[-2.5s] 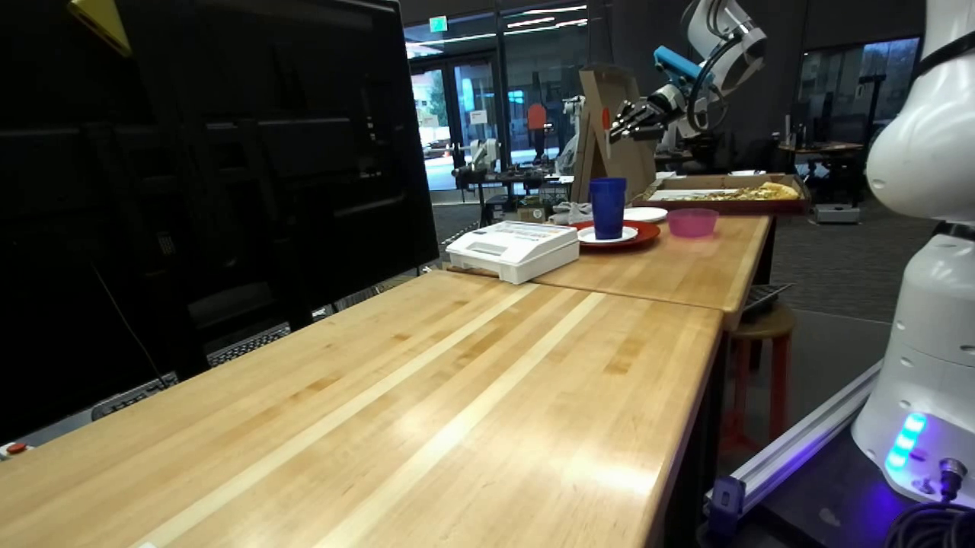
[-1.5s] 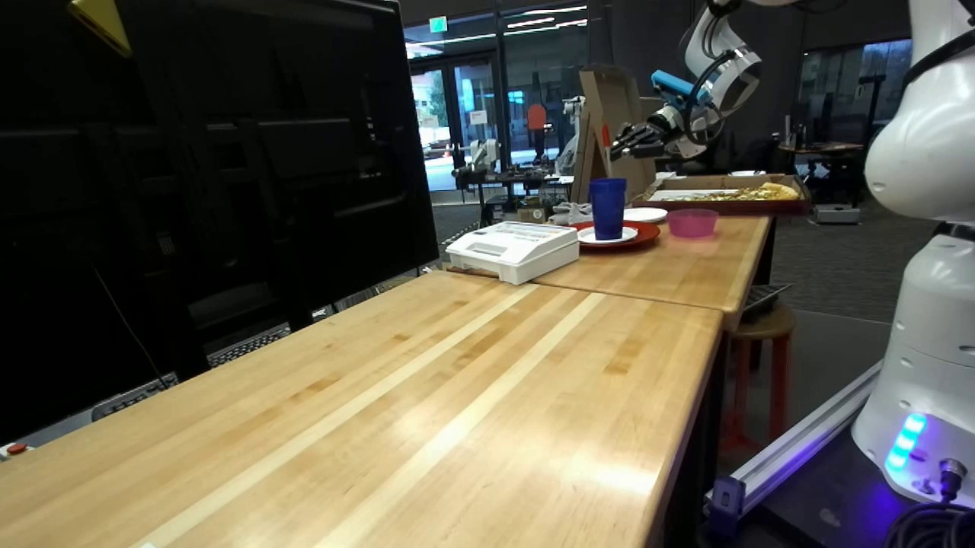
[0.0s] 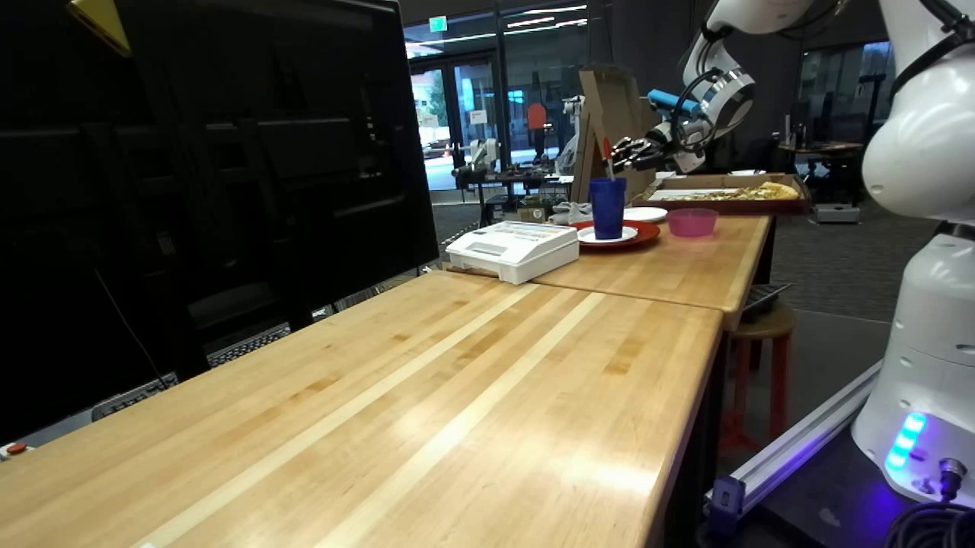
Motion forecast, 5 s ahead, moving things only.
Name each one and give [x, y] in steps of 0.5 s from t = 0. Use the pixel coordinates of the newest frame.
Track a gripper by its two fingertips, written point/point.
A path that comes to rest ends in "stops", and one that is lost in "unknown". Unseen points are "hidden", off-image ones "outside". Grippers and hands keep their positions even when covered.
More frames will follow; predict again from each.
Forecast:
white marker with orange cap: [609, 163] [590, 223] [587, 234] stops
gripper: [612, 170]/[602, 164] [622, 169]/[601, 158] [623, 165]/[600, 153] [621, 166]/[599, 153] [619, 165]/[597, 150] [626, 160]/[603, 143] [630, 166]/[604, 145] [636, 171]/[608, 147] [634, 181]/[604, 157] [626, 191]/[596, 168] [624, 202]/[592, 180]

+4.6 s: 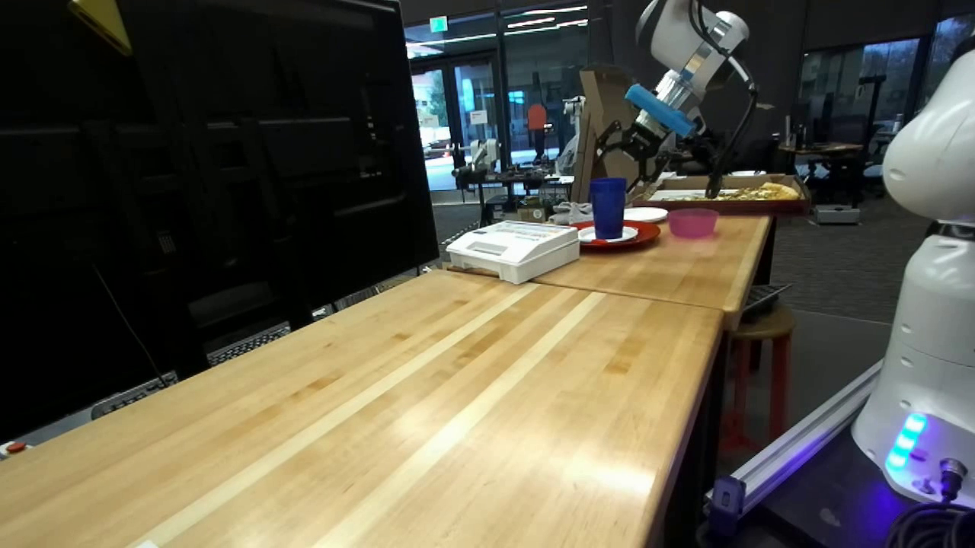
gripper: [625, 193]/[595, 170] [625, 205]/[592, 184] [627, 211]/[592, 194] [627, 214]/[590, 200] [637, 218]/[598, 211] [641, 220]/[603, 215] [641, 221]/[603, 216] [647, 219]/[610, 220] [635, 219]/[599, 222] [620, 215]/[586, 220] [612, 218]/[581, 224]

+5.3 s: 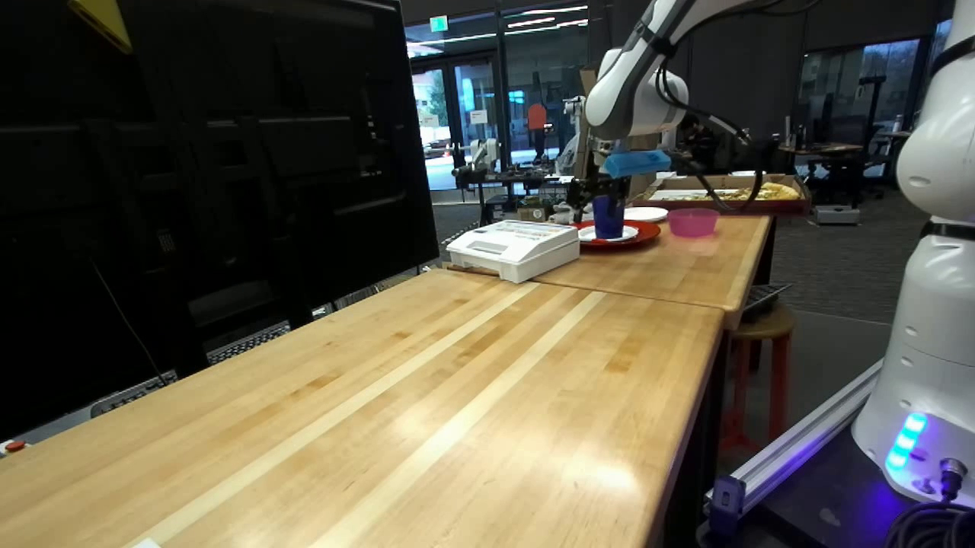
gripper: [608, 218]/[578, 224] [605, 222]/[576, 229] [604, 227]/[575, 234] [602, 228]/[575, 235] [604, 229]/[576, 235] stops

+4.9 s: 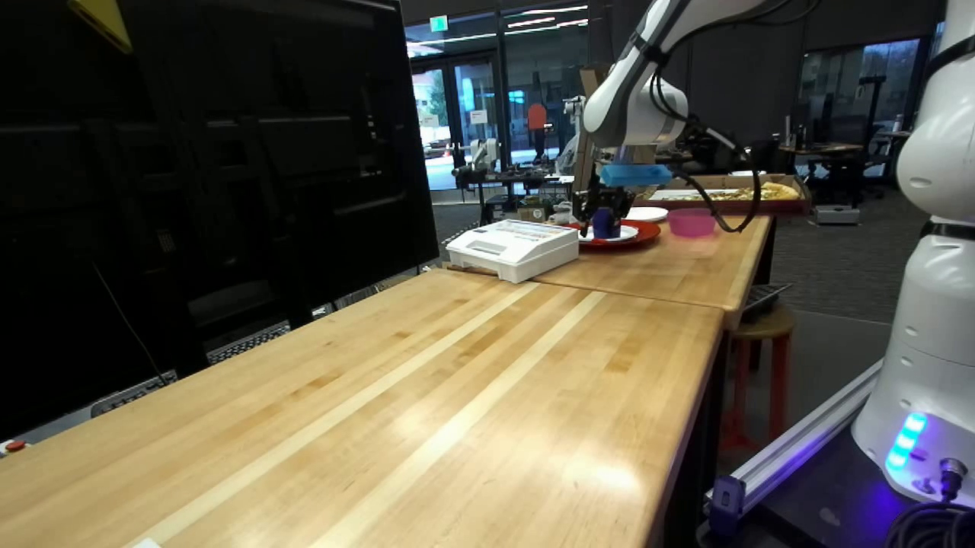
white marker with orange cap: [587, 234] [587, 234] [587, 234] [587, 234] [587, 234] [586, 231] [581, 220] [577, 206] [578, 193] [580, 187] [586, 176]
gripper: [607, 235]/[584, 237] [607, 236]/[584, 237] [608, 237]/[584, 239] [602, 242]/[591, 243] [599, 243]/[593, 243] [597, 239]/[592, 240] [592, 227]/[586, 227] [586, 211]/[581, 211] [593, 201]/[587, 202] [594, 199]/[588, 199] [598, 187]/[593, 187]

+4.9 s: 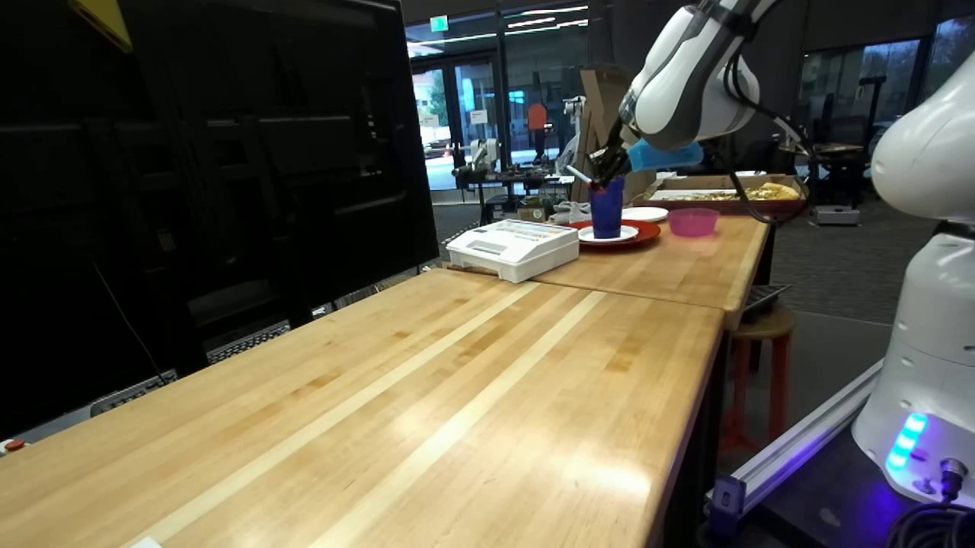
white marker with orange cap: [585, 178] [591, 162] [598, 148] [604, 142] [606, 138] [610, 136] [614, 135] [620, 132] [626, 126] [632, 122] [636, 120]
gripper: [599, 189]/[593, 189] [595, 174]/[589, 174] [611, 158]/[605, 158] [609, 154]/[602, 154] [615, 146]/[609, 145] [623, 139]/[616, 139] [627, 138]/[621, 139] [634, 135]/[627, 136] [644, 124]/[637, 126] [646, 121]/[639, 123] [658, 117]/[651, 119]

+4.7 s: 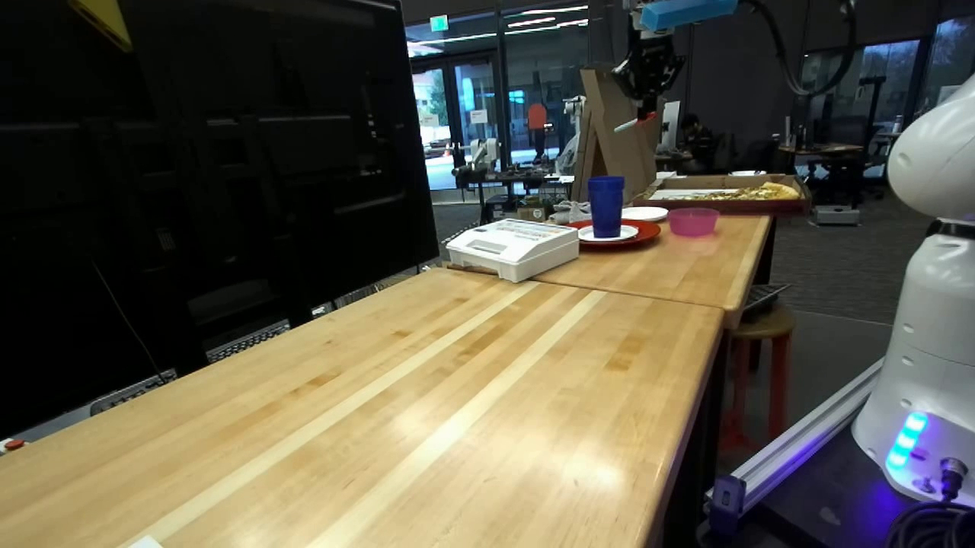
white marker with orange cap: [634, 122] [639, 119] [631, 132] [625, 143] [632, 143] [624, 150] [624, 152] [624, 153] [625, 154] [619, 155] [616, 157]
gripper: [650, 120]/[643, 121] [659, 114]/[652, 116] [646, 126]/[640, 129] [639, 137]/[634, 140] [648, 134]/[643, 137] [642, 139]/[638, 143] [644, 143]/[640, 147] [646, 144]/[642, 148] [642, 137]/[639, 141] [636, 135]/[634, 139] [632, 138]/[630, 142]

